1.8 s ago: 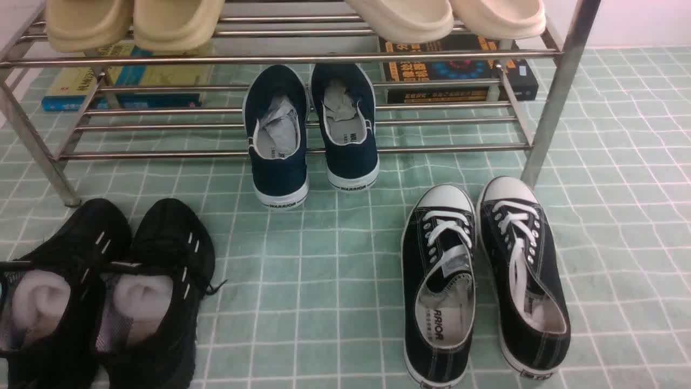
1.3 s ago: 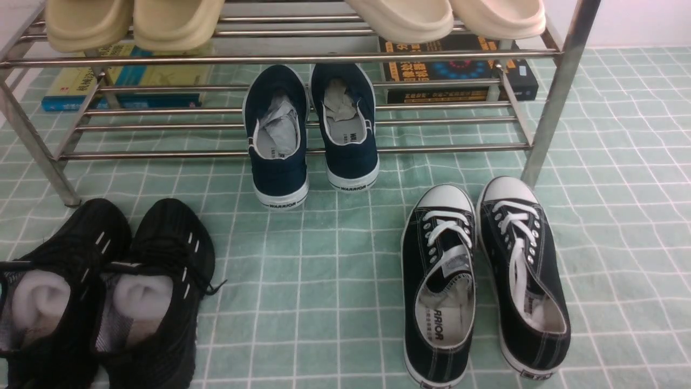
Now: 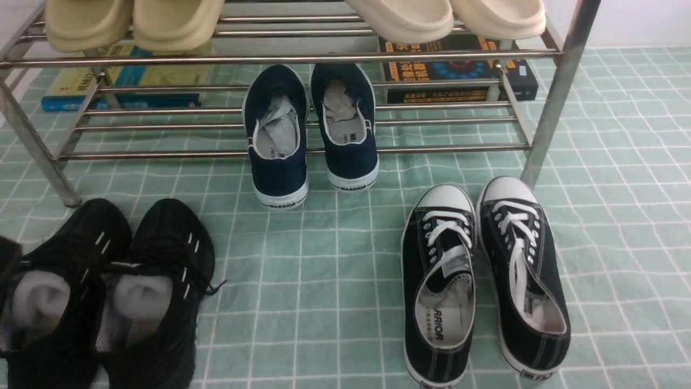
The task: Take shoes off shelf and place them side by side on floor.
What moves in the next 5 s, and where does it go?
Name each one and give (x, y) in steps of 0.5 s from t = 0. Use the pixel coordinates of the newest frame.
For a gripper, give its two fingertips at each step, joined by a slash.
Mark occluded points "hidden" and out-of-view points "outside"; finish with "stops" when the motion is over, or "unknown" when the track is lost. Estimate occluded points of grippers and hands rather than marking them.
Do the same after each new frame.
navy slip-on shoe: (276, 135) (276, 135) (276, 135) (276, 135) (278, 137) (259, 180) (238, 242) (265, 276) (265, 284) (263, 290) (263, 290)
robot's left gripper: outside (116, 263)/(116, 263) (251, 170)/(259, 167) (240, 132)/(272, 124) (257, 146)/(275, 141) (218, 147)/(222, 146) (226, 241)/(230, 240) (242, 275)/(245, 274) (213, 251)/(244, 244) (54, 208)/(55, 208) (56, 264)/(58, 264)

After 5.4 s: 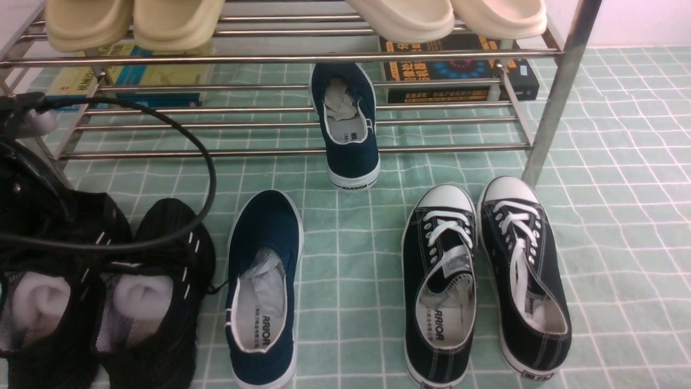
navy slip-on shoe: (345, 124) (345, 124) (345, 124) (345, 124) (346, 125) (347, 139) (349, 190) (359, 230) (360, 250) (356, 262) (354, 273)
robot's left gripper: (62, 264)/(66, 264) (43, 221)/(45, 220) (46, 256)/(47, 255) (89, 256)/(91, 254) (103, 247)/(106, 245) (103, 247)/(108, 244) (99, 250)/(105, 246) (99, 253)/(106, 249) (100, 261)/(108, 257) stops
robot's right gripper: outside outside (554, 285)/(555, 285) (397, 188)/(409, 184) (309, 137)/(343, 121) (326, 151)/(331, 148) (323, 177)/(327, 174) (338, 267)/(341, 264) (317, 283)/(321, 281) (292, 298)/(328, 285) (324, 183)/(333, 178)

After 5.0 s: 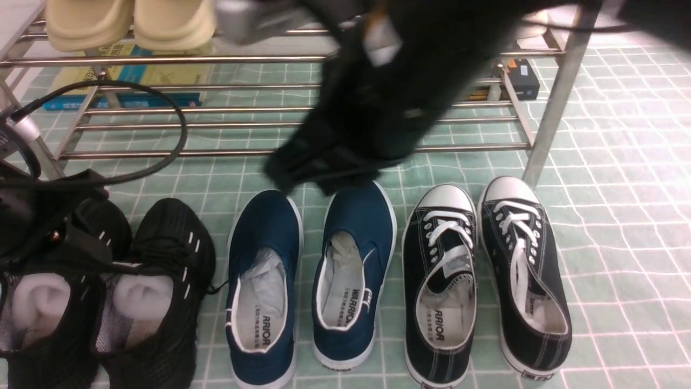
robot's left gripper: (97, 265)/(107, 260) (73, 271)/(85, 266) (78, 267)/(78, 267) (74, 265)/(74, 265) (73, 261)/(74, 261) (58, 270)/(60, 269) (45, 281)/(48, 280) outside (62, 319)/(64, 319) (6, 277)/(10, 277) outside
robot's right gripper: (324, 183)/(333, 178) outside outside outside outside outside outside stops

